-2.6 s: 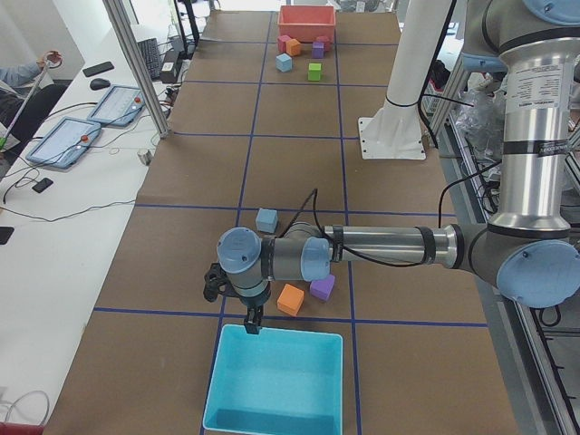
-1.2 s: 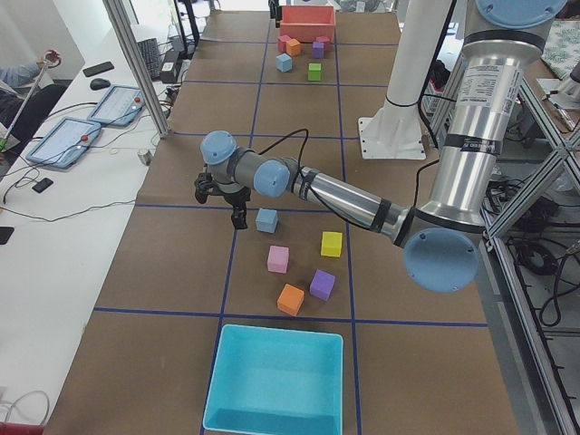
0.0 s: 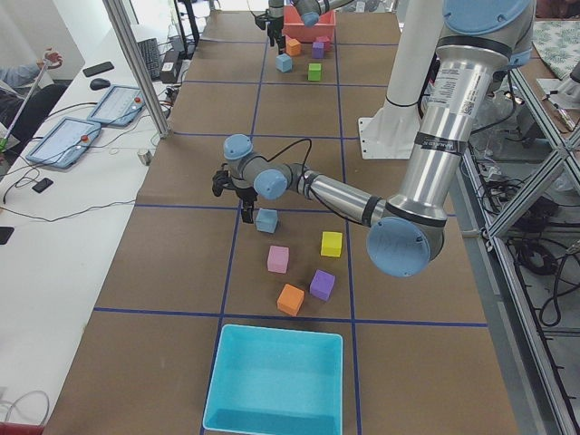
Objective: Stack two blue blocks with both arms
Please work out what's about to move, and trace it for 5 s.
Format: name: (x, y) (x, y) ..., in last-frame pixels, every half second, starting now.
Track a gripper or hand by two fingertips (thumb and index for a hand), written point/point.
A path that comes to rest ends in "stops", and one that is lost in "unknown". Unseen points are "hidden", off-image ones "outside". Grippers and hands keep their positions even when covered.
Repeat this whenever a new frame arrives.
light blue block: (266, 220) (266, 220) (266, 220) (266, 220) (266, 220) (266, 220) (266, 220) (266, 210) (264, 189) (262, 167) (262, 152)
light blue block: (284, 63) (284, 63) (284, 63) (284, 63) (284, 65) (280, 68) (275, 71) (273, 73) hidden hidden hidden
robot's left gripper: (251, 222)/(254, 201) (251, 222)/(254, 202) (251, 222)/(254, 202) (253, 222)/(257, 202) (255, 222)/(259, 203) (256, 223)/(261, 204) (261, 229)/(267, 210) (265, 227)/(270, 213) (266, 214)/(269, 203) (262, 173)/(262, 163) (264, 156)/(261, 147)
robot's right gripper: (280, 53)/(273, 45) (284, 60)/(276, 52) (287, 62)/(279, 54) (290, 64)/(282, 57) (289, 66)/(283, 60) (284, 65)/(278, 60) (276, 67)/(272, 61) (277, 85)/(275, 78) (276, 107)/(275, 100) (275, 126)/(274, 119) (276, 131)/(276, 124)

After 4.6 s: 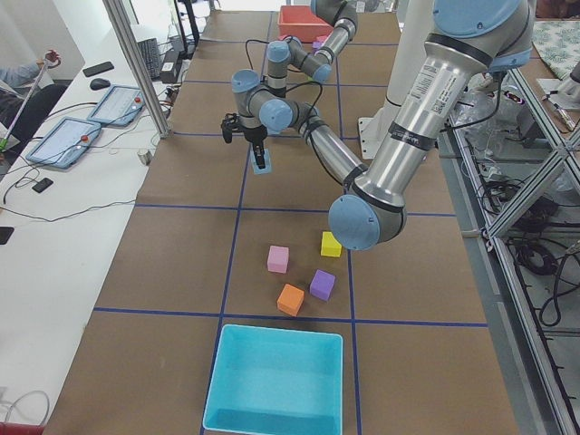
light blue block: (261, 161) (262, 149) (263, 137) (264, 125) (267, 119) (273, 121) stops
hand on the left: (51, 61)/(58, 58) (51, 61)/(58, 58) (51, 61)/(58, 58) (51, 61)/(59, 59) (52, 62)/(59, 59) (52, 62)/(59, 59) (52, 62)/(59, 60) (52, 63)/(60, 60) (55, 64)/(62, 63) (59, 64)/(65, 66) (60, 67)/(67, 68)
hand on the right: outside outside outside outside outside outside outside (46, 72)/(55, 77) (65, 72)/(75, 74) (95, 72)/(106, 70) (99, 70)/(110, 70)
robot's left gripper: (262, 168)/(261, 158) (265, 153)/(262, 143) (265, 142)/(262, 133) (264, 130)/(262, 121) (270, 129)/(269, 120) (276, 130)/(275, 121) (277, 128)/(275, 119) (275, 126)/(273, 114) (273, 122)/(270, 106) (252, 140)/(254, 122) (227, 214)/(236, 190)
robot's right gripper: (275, 128)/(275, 120) (276, 133)/(276, 126) (272, 129)/(273, 118) (256, 103)/(256, 93) (254, 94)/(252, 84) (255, 93)/(253, 83) (255, 92)/(253, 83) (255, 92)/(254, 83) (252, 85)/(250, 75) (248, 45)/(245, 36) (259, 20)/(260, 12)

